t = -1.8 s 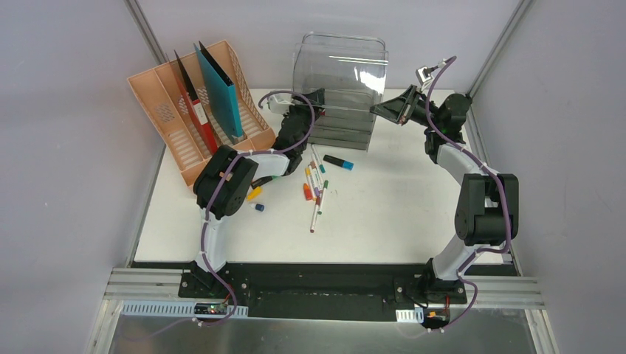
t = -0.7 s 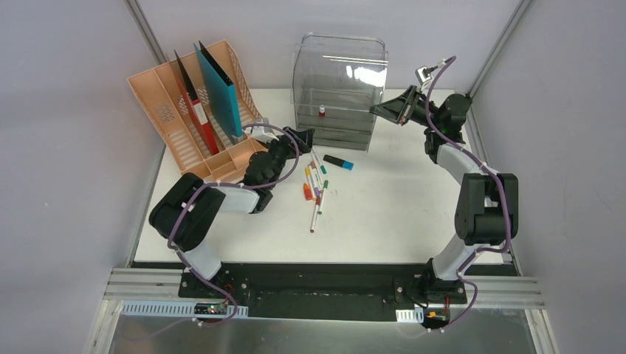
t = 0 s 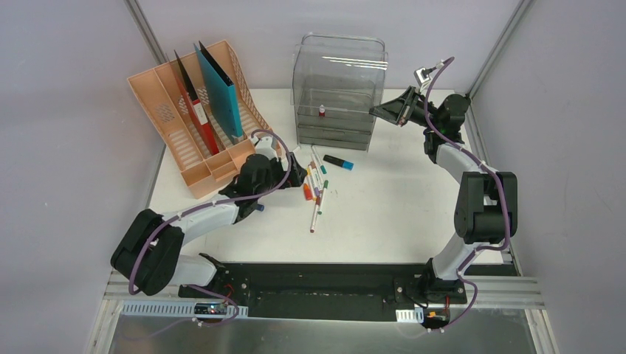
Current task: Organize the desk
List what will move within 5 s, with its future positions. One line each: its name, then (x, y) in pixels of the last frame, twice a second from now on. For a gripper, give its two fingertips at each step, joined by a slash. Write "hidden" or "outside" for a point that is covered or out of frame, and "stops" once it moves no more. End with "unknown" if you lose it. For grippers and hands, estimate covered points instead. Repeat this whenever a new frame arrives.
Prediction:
small orange bottle: (307, 192) (307, 192) (307, 192) (305, 192) (299, 193) (296, 192) hidden (302, 161) (312, 141) (316, 112) (313, 100)
robot's left gripper: (283, 171)/(306, 170) (288, 184)/(310, 181) (289, 191)/(307, 190) (293, 190)/(308, 190) (295, 193)/(303, 193) (295, 192)/(300, 193) (302, 178)/(307, 179) (301, 163)/(305, 163) (316, 142)/(319, 142) (318, 112)/(321, 112) (313, 101)/(317, 100)

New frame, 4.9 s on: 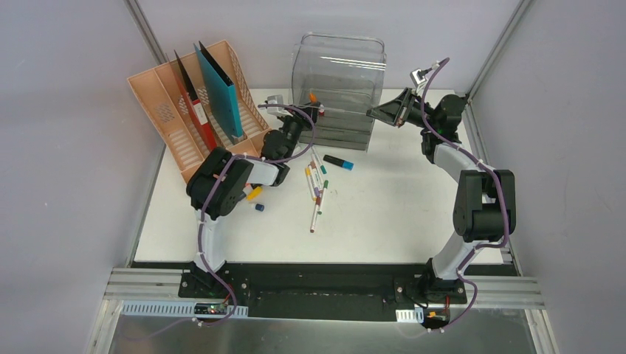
robot's left gripper: (314, 101)/(318, 101) (310, 97)/(314, 97) (307, 99)/(319, 99) (307, 110)/(318, 112) (302, 136)/(317, 143) (289, 157)/(308, 164) (268, 184)/(288, 185) (254, 202)/(267, 194) (253, 209)/(262, 201) stops

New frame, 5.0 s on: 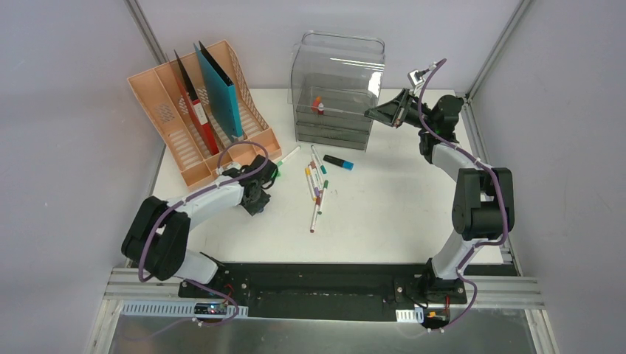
small blue bottle with white cap: (258, 207) (279, 188) (299, 168) (312, 144) (315, 130) (308, 113) (305, 104) (305, 103) hidden hidden (309, 109)
robot's left gripper: (257, 209)/(261, 205) (278, 197)/(282, 195) (300, 169)/(303, 171) (311, 144)/(315, 147) (316, 131)/(319, 133) (307, 115)/(311, 115) (308, 107)/(311, 105) (310, 105)/(312, 102) (309, 107)/(313, 99) (309, 109)/(315, 98) (307, 124)/(315, 117)

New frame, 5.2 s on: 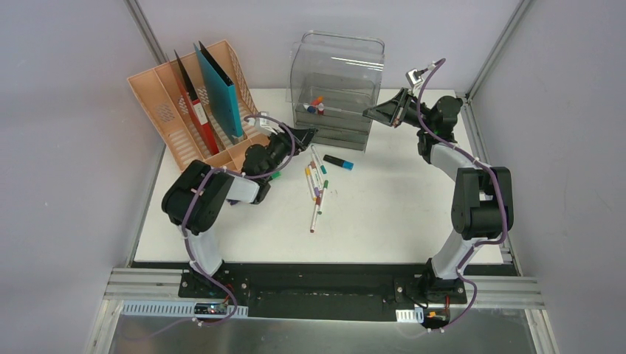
small yellow tube: hidden hidden (254, 194) (254, 194) (254, 194) (254, 194) (255, 194) hidden hidden (288, 165) (301, 149)
robot's left gripper: (308, 130)/(315, 128) (300, 164)/(311, 162) (261, 160)/(285, 162) (251, 182)/(275, 182) (252, 184)/(266, 185) (252, 188)/(266, 194) (254, 190)/(260, 193) (260, 191)/(264, 193) (268, 178)/(273, 180) (288, 165)/(292, 166) (301, 144)/(304, 144)

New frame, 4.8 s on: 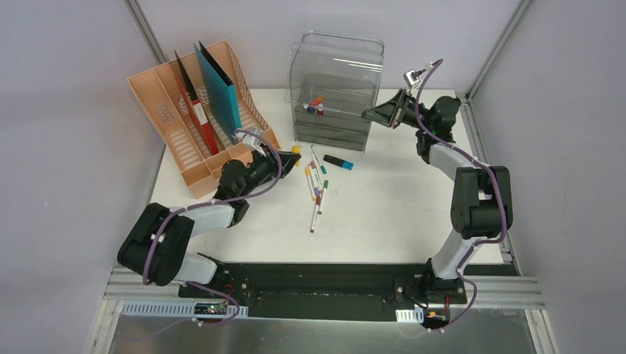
small yellow tube: (297, 155) (309, 134) (314, 113) (310, 102) (317, 117) stops
robot's left gripper: (296, 152)/(299, 153) (309, 130)/(311, 131) (314, 109)/(317, 109) (309, 96)/(312, 95) (305, 97)/(317, 93) (306, 106)/(320, 105) (299, 120)/(318, 124) (280, 138)/(304, 145) (249, 162)/(275, 171) (239, 176)/(255, 185) (241, 184)/(249, 190)

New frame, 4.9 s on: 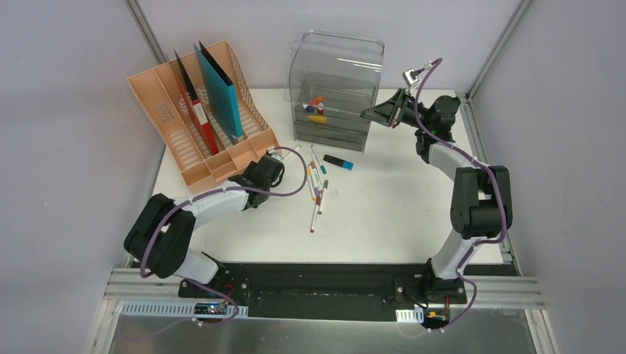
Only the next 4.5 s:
small dark blue tube: hidden hidden (244, 200) (250, 200) (263, 208) (265, 210) hidden hidden hidden hidden
robot's left gripper: (241, 183)/(250, 189) (240, 186)/(247, 192) (243, 187)/(246, 189) (252, 189)/(255, 191) (258, 189)/(267, 195) (266, 196)/(278, 201) (254, 203)/(281, 208) (261, 205)/(284, 210) (261, 208)/(280, 212) (259, 209)/(278, 210)

